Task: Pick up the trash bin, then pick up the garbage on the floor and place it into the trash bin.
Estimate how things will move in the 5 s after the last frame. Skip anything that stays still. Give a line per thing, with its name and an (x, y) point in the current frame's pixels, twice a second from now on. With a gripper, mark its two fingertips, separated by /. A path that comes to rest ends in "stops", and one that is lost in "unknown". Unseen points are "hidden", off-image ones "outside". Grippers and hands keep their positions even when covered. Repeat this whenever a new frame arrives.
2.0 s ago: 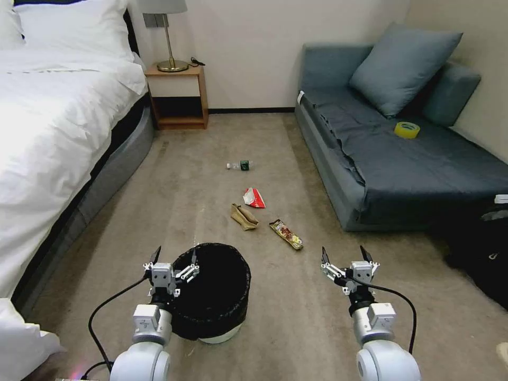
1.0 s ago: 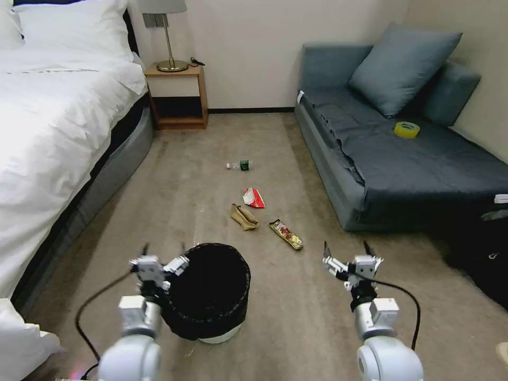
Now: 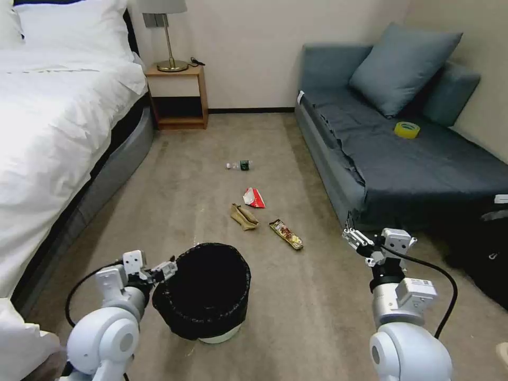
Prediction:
trash bin with black liner: (203, 292) (203, 292) (205, 293) (207, 293) (206, 294) (188, 278) (179, 273) (175, 271) (171, 270) (169, 268) (168, 267)
gold and brown snack wrapper: (287, 235) (287, 235) (287, 235) (287, 235) (287, 235) (287, 235) (287, 235) (289, 249) (293, 277) (298, 313) (301, 335)
brown paper bag: (245, 217) (245, 217) (245, 217) (245, 217) (245, 217) (245, 217) (245, 217) (245, 230) (244, 254) (242, 285) (242, 305)
red and white wrapper: (254, 198) (254, 198) (254, 198) (254, 198) (254, 198) (254, 198) (254, 198) (254, 208) (254, 228) (254, 253) (255, 268)
plastic bottle with green label: (240, 166) (240, 166) (240, 166) (240, 166) (240, 166) (240, 166) (240, 166) (239, 173) (238, 186) (237, 204) (237, 214)
robot's left gripper: (140, 268)/(175, 259) (153, 288)/(186, 279) (158, 298)/(189, 287) (172, 296)/(185, 291) (172, 297)/(173, 296) (150, 276)/(151, 276) (140, 273)/(141, 272) (137, 272)/(138, 272) (132, 271)/(134, 270) (131, 270)/(132, 270) (127, 266)/(128, 266)
robot's right gripper: (395, 220)/(351, 215) (396, 220)/(352, 215) (396, 221)/(352, 215) (398, 221)/(353, 215) (397, 222)/(353, 215) (400, 217)/(357, 208) (392, 214)/(349, 208) (390, 215)/(347, 210) (388, 216)/(345, 212) (385, 216)/(342, 213) (356, 224)/(319, 225)

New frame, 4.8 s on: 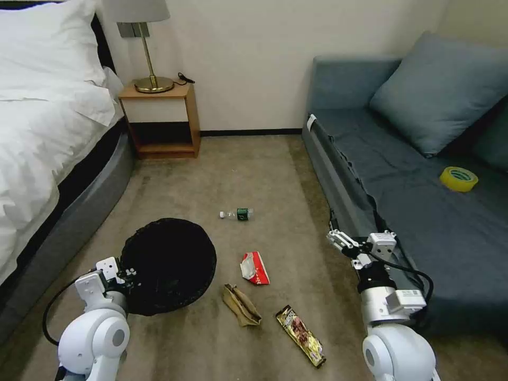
gold and brown snack wrapper: (301, 335) (301, 335) (301, 334) (301, 334) (301, 334) (301, 334) (301, 334) (301, 334) (301, 330) (308, 327) (297, 286)
robot's left gripper: (129, 269)/(130, 269) (126, 266)/(128, 266) (128, 268)/(129, 267) (130, 271)/(131, 271) (127, 276)/(129, 275) (126, 277)/(127, 276) (123, 277)/(125, 276) (122, 277)/(124, 276) (123, 277)/(124, 276) (125, 276)/(126, 276) (129, 274)/(130, 273)
robot's right gripper: (375, 214)/(334, 213) (333, 263)/(301, 265) (323, 282)/(294, 292) (316, 298)/(295, 317) (316, 310)/(297, 329) (315, 319)/(296, 340) (315, 321)/(296, 342) (313, 323)/(297, 340) (310, 326)/(299, 337) (309, 329)/(308, 330) (299, 290)/(299, 290)

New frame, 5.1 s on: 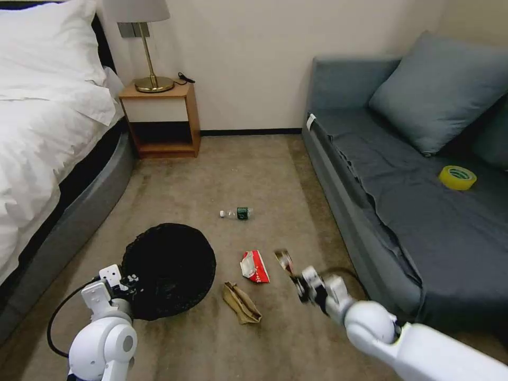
trash bin with black liner: (168, 271) (176, 274) (178, 272) (170, 270) (163, 268) (157, 268) (150, 269) stops
gold and brown snack wrapper: (294, 275) (209, 235) (167, 255) (163, 263) (158, 271) (153, 277) (147, 278) stops
robot's left gripper: (130, 274)/(132, 273) (138, 275)/(140, 275) (140, 273)/(141, 273) (139, 272)/(140, 271) (129, 272)/(130, 272) (115, 272)/(116, 272) (108, 275)/(109, 275) stops
robot's right gripper: (291, 274)/(291, 274) (204, 240)/(203, 240) (171, 258)/(168, 261) (182, 250)/(162, 266) (229, 211)/(202, 230) (260, 259)/(238, 278) (248, 279)/(230, 301) (255, 280)/(239, 302) (253, 288)/(240, 307) (247, 298)/(243, 304) (242, 302)/(242, 302)

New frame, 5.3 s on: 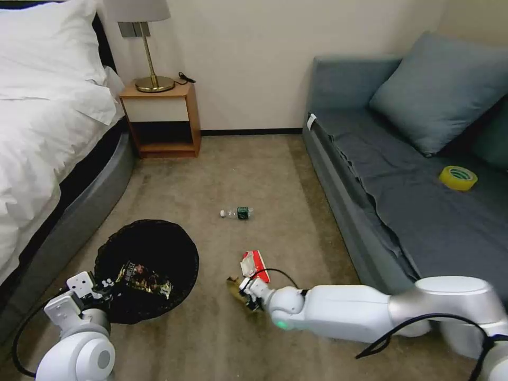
trash bin with black liner: (147, 271) (151, 272) (155, 273) (158, 274) (159, 273) (158, 270) (156, 266) (154, 264) (152, 261) (150, 261) (148, 261)
gold and brown snack wrapper: (144, 279) (149, 280) (153, 281) (156, 281) (158, 281) (157, 277) (155, 273) (153, 271) (151, 269) (149, 268) (147, 268)
brown paper bag: (243, 295) (202, 280) (160, 266) (157, 272) (170, 283) (172, 284) (168, 281) (164, 279) (161, 277) (159, 276) (157, 276)
red and white wrapper: (255, 268) (255, 268) (255, 268) (255, 268) (255, 268) (255, 268) (255, 274) (254, 286) (254, 297) (254, 304) (254, 307)
plastic bottle with green label: (237, 214) (237, 214) (237, 214) (237, 214) (237, 214) (237, 214) (236, 218) (236, 225) (235, 233) (235, 237) (235, 240)
robot's left gripper: (106, 278)/(107, 277) (110, 279)/(112, 279) (116, 280)/(117, 279) (118, 278)/(119, 278) (119, 278)/(120, 278) (119, 274)/(120, 274) (114, 271)/(115, 270) (113, 270)/(114, 270) (110, 267)/(111, 267) stops
robot's right gripper: (248, 291)/(248, 291) (251, 238)/(251, 239) (160, 254)/(160, 255) (164, 258)/(156, 265) (177, 234)/(153, 252) (356, 147)/(312, 158) (389, 212)/(340, 210) (363, 225)/(318, 227) (352, 223)/(310, 227) (337, 227)/(297, 234) (319, 233)/(284, 238)

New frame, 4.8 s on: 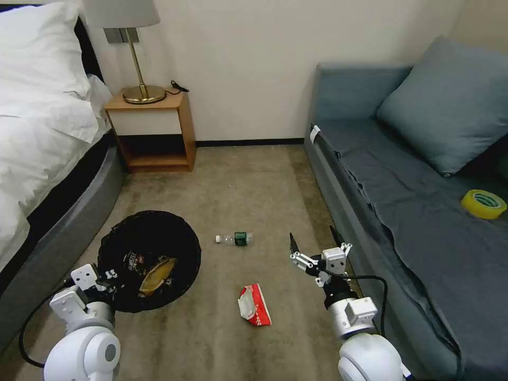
trash bin with black liner: (149, 261) (146, 261) (142, 264) (140, 264) (139, 264) (138, 265) (139, 265) (142, 267) (146, 268) (150, 268) (154, 267)
gold and brown snack wrapper: (148, 268) (145, 268) (140, 270) (139, 270) (138, 271) (137, 272) (138, 272) (141, 273) (145, 274) (149, 273) (152, 273)
brown paper bag: (158, 276) (154, 276) (150, 279) (149, 279) (148, 279) (147, 280) (147, 280) (150, 281) (153, 281) stops
red and white wrapper: (254, 306) (254, 308) (254, 308) (254, 308) (254, 308) (256, 306) (256, 302) (264, 280) (239, 269) (196, 270) (156, 270)
robot's left gripper: (108, 268)/(110, 267) (105, 268)/(106, 268) (99, 272)/(101, 271) (98, 272)/(99, 272) (98, 273)/(99, 272) (97, 273)/(98, 272) (98, 273)/(99, 273) (100, 274)/(101, 273) (108, 274)/(109, 273) (115, 275)/(117, 274) (114, 273)/(116, 273)
robot's right gripper: (329, 230)/(291, 237) (281, 243)/(251, 248) (269, 269)/(244, 281) (259, 290)/(237, 306) (256, 289)/(237, 305) (262, 296)/(250, 306) (256, 300)/(255, 301) (261, 285)/(261, 285) (239, 215)/(238, 216) (149, 237)/(149, 237) (158, 248)/(150, 254)

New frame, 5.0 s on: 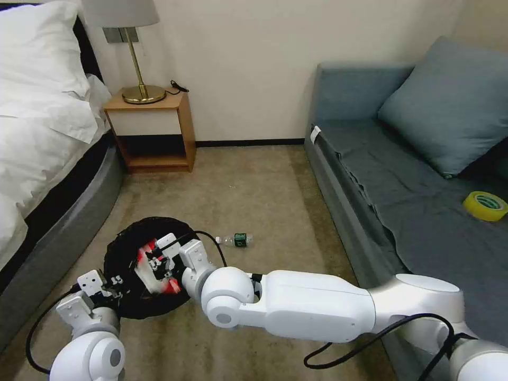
trash bin with black liner: (154, 268) (150, 267) (146, 266) (142, 265) (142, 265) (141, 265) (141, 264) (139, 264) (140, 267) (138, 271) (137, 272)
gold and brown snack wrapper: (152, 273) (149, 272) (146, 270) (142, 269) (142, 269) (142, 269) (141, 268) (140, 268) (140, 271) (138, 274) (137, 275)
brown paper bag: (156, 280) (153, 280) (149, 280) (145, 279) (145, 279) (145, 279) (144, 279) (143, 279) (143, 282) (141, 285) (140, 286)
red and white wrapper: (156, 270) (155, 270) (153, 270) (152, 270) (151, 270) (151, 269) (151, 269) (150, 270) (149, 271) (148, 275) (147, 276)
plastic bottle with green label: (234, 240) (234, 240) (234, 240) (234, 240) (234, 253) (234, 266) (233, 279) (233, 299) stops
robot's left gripper: (114, 273)/(116, 273) (111, 272)/(112, 272) (105, 274)/(106, 273) (101, 271)/(102, 271) (98, 269)/(99, 268) (99, 270)/(100, 269) (100, 271)/(101, 270) (99, 272)/(100, 272) (99, 274)/(100, 273) (97, 278)/(98, 278) (96, 280)/(98, 279)
robot's right gripper: (157, 249)/(150, 254) (223, 188)/(198, 202) (352, 165)/(309, 175) (359, 223)/(315, 227) (351, 223)/(309, 230) (347, 224)/(306, 231) (342, 225)/(302, 232) (328, 220)/(290, 229) (271, 185)/(242, 202) (243, 244)/(234, 271) (236, 271)/(232, 299)

